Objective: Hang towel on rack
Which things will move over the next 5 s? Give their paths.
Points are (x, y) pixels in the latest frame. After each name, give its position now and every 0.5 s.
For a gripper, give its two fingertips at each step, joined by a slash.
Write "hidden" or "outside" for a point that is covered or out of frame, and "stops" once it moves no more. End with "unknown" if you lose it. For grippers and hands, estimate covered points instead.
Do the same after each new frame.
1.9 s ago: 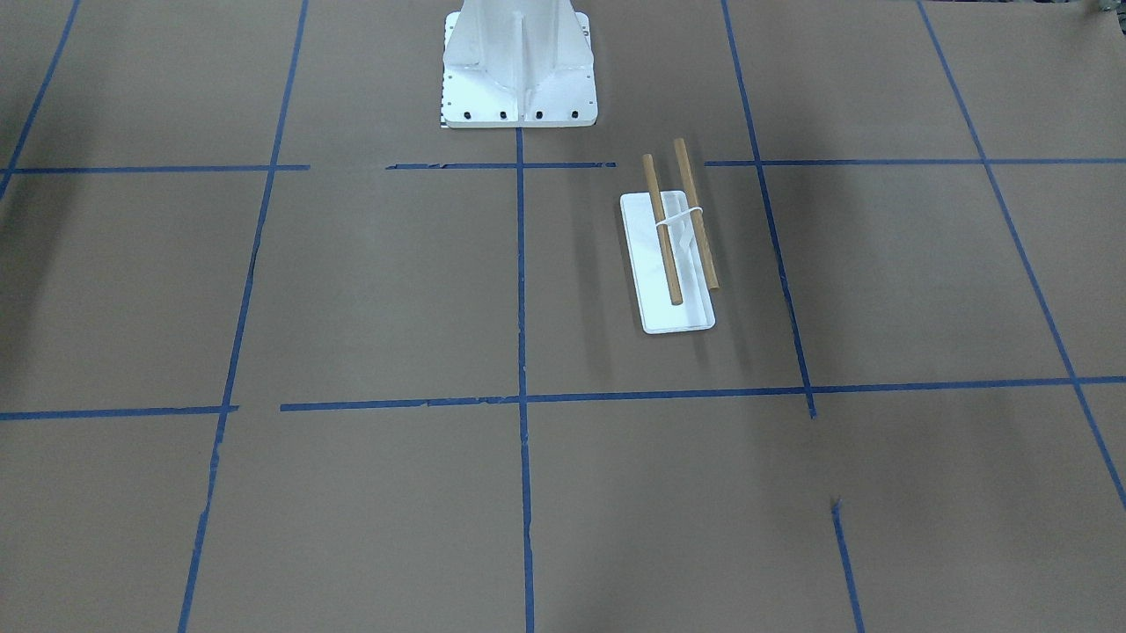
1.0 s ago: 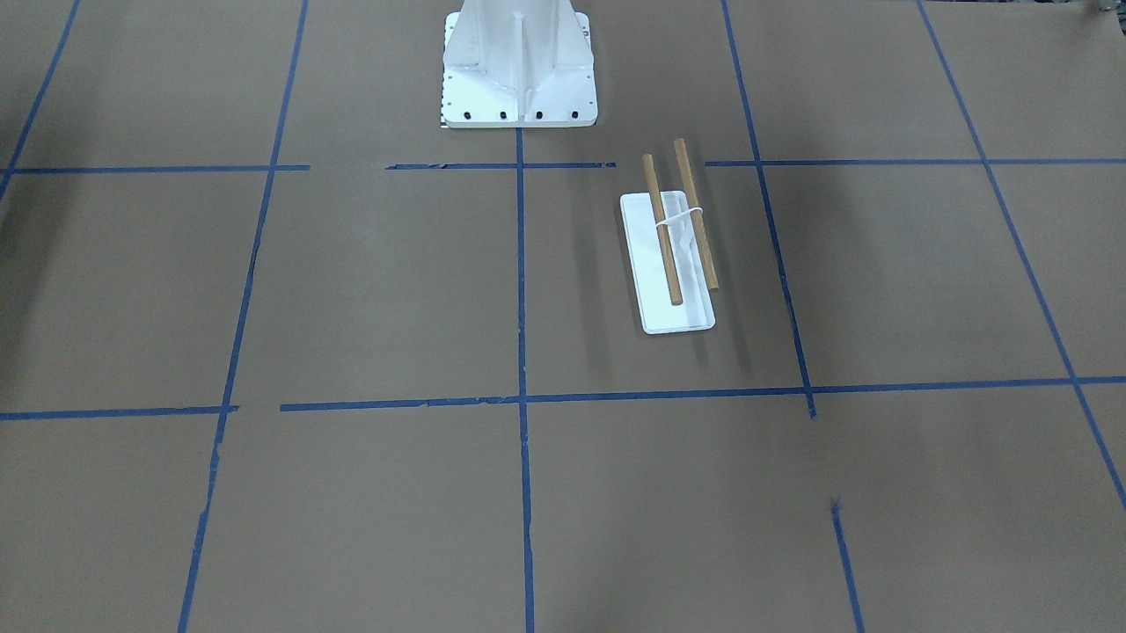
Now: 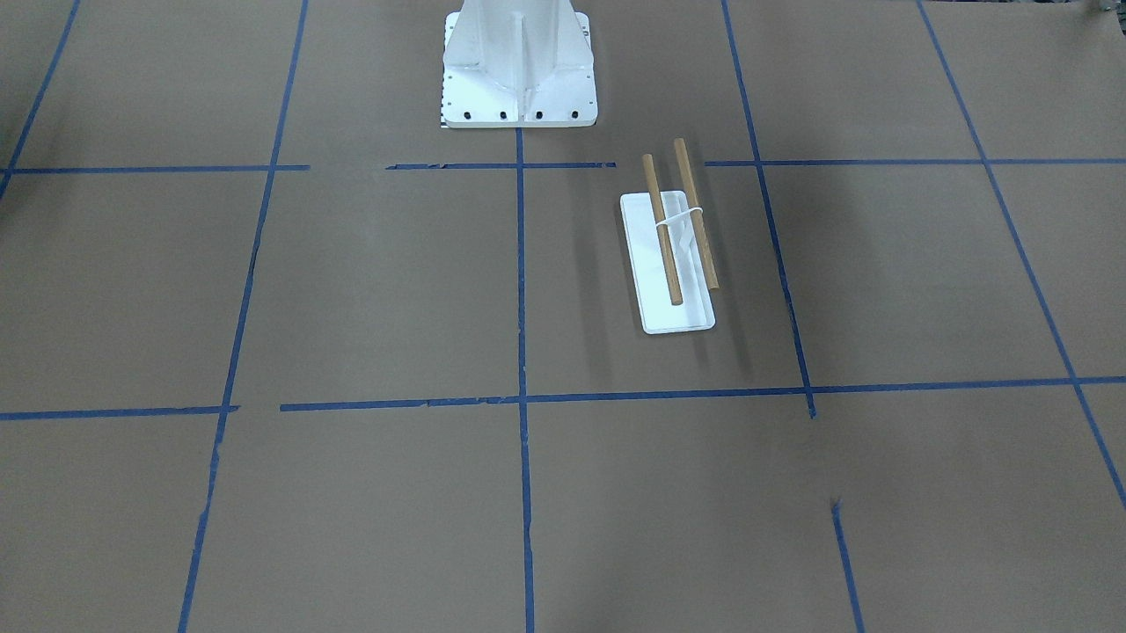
robot's left gripper: outside outside outside outside outside outside outside outside outside outside outside/(1073, 306)
robot's right gripper: outside outside outside outside outside outside outside outside outside outside (132, 316)/(127, 318)

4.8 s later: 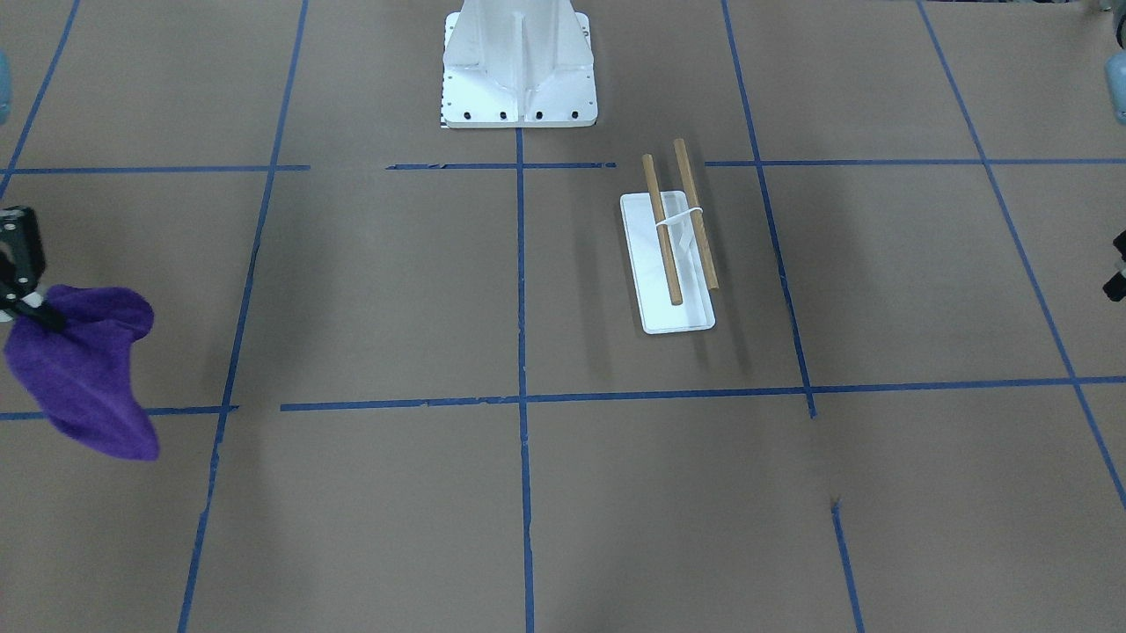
purple towel: (84, 368) (247, 336) (388, 298) (488, 248) (500, 224) (505, 204) (504, 191) (501, 184) (496, 187) stops
robot's left gripper: outside/(1117, 297) (1035, 332)/(970, 307) (861, 290)/(819, 261) (667, 227)/(628, 204) (582, 204)/(537, 181) (566, 207)/(520, 184) (552, 211)/(510, 192) (539, 212)/(512, 199) (541, 212)/(511, 198) (537, 209)/(506, 195) (531, 204)/(503, 192)
robot's right gripper: (51, 327)/(46, 329) (300, 278)/(296, 280) (446, 214)/(442, 217) (478, 194)/(474, 196) (486, 168)/(483, 171) (493, 144)/(489, 147) (493, 127)/(490, 130) (491, 124)/(487, 128) (487, 125)/(484, 128) (479, 132)/(475, 135) (480, 132)/(477, 135)

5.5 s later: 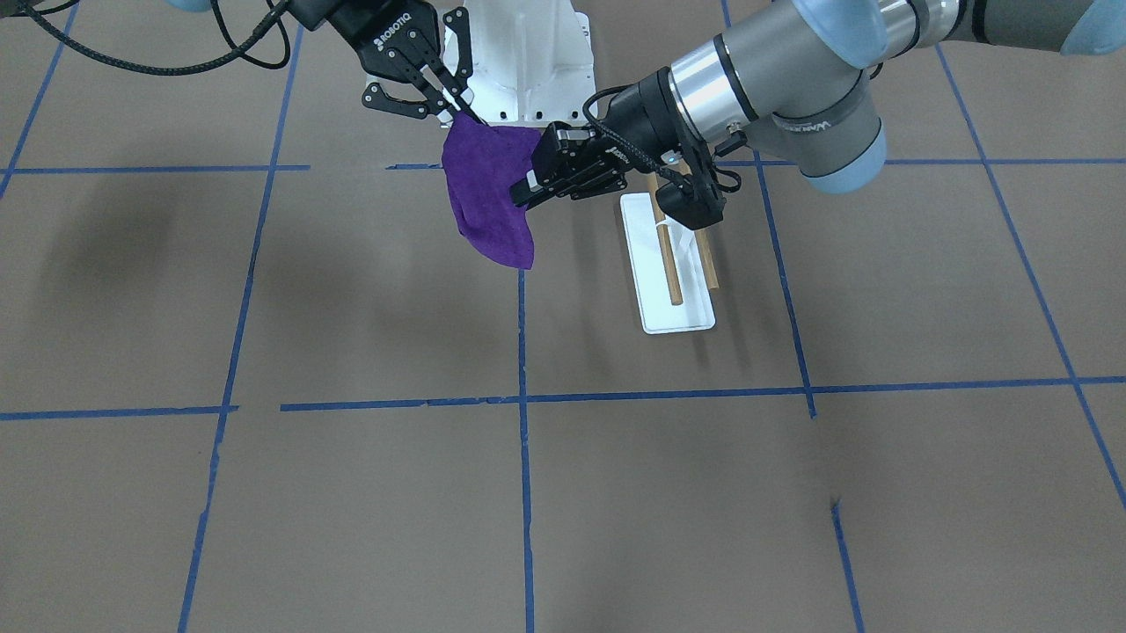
purple towel: (489, 190) (492, 200) (496, 211) (513, 231) (524, 240) (523, 239) (543, 234) (600, 226) (651, 221) (664, 220) (677, 219)
robot's left gripper: (516, 199)/(515, 199) (521, 200)/(520, 199) (522, 200)/(521, 200) (522, 199)/(521, 199) (527, 190)/(525, 190) (532, 189)/(531, 189) (540, 184)/(539, 184) (602, 183)/(601, 183) (694, 187)/(693, 187) (750, 197)/(749, 197) (767, 201)/(766, 201)
robot's right gripper: (481, 131)/(477, 134) (485, 128)/(480, 133) (498, 102)/(445, 149) (470, 92)/(407, 148) (378, 112)/(313, 157) (219, 168)/(146, 192) (90, 230)/(2, 239) (31, 244)/outside stops

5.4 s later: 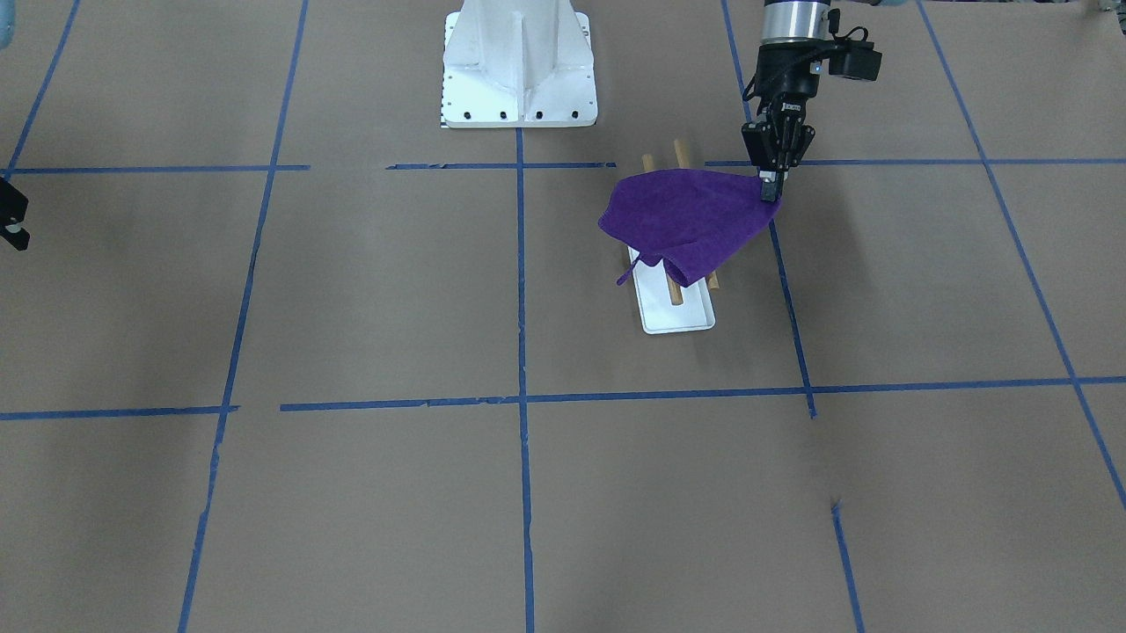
robot's left gripper: (771, 204)/(771, 204) (773, 210)/(771, 210) (788, 207)/(757, 210) (801, 203)/(752, 202) (865, 221)/(804, 214) (1017, 251)/(946, 241) outside/(1079, 247) outside outside stops
robot's right gripper: (27, 244)/outside (27, 244)/outside (25, 245)/outside outside outside outside outside outside outside outside outside

